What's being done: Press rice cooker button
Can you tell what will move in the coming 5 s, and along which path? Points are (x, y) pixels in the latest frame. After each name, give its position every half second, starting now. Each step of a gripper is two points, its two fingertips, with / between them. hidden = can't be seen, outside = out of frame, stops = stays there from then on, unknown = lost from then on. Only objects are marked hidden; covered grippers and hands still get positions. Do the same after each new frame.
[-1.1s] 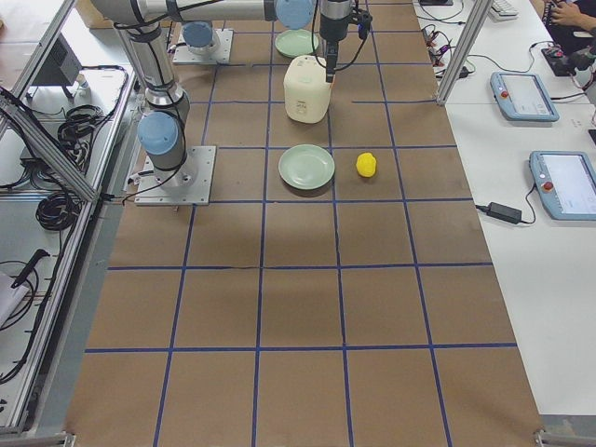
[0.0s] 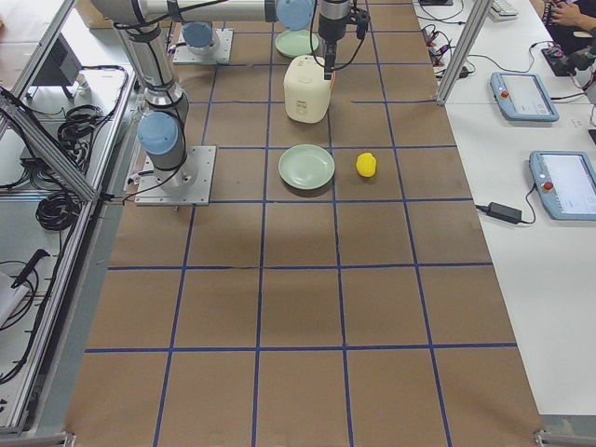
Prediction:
robot gripper: (327, 80)/(328, 78) (317, 72)/(319, 71) (309, 68)/(311, 67) (307, 72)/(309, 71) (304, 76)/(306, 75) (303, 78)/(305, 78) stops

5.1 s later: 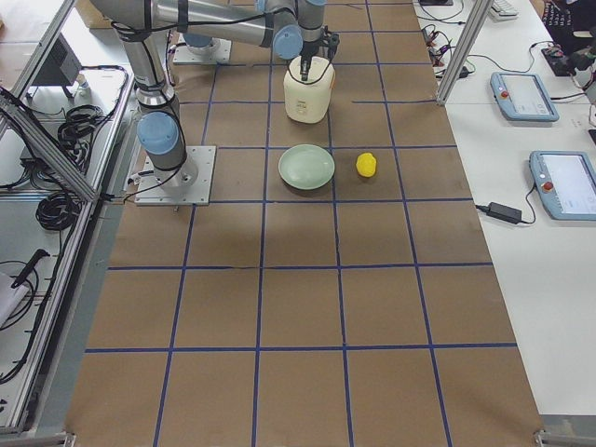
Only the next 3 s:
robot gripper: (304, 81)/(305, 80) (304, 81)/(306, 80) (304, 81)/(306, 80) (312, 78)/(314, 77) (320, 74)/(321, 73) (327, 72)/(328, 70) (326, 74)/(327, 72)

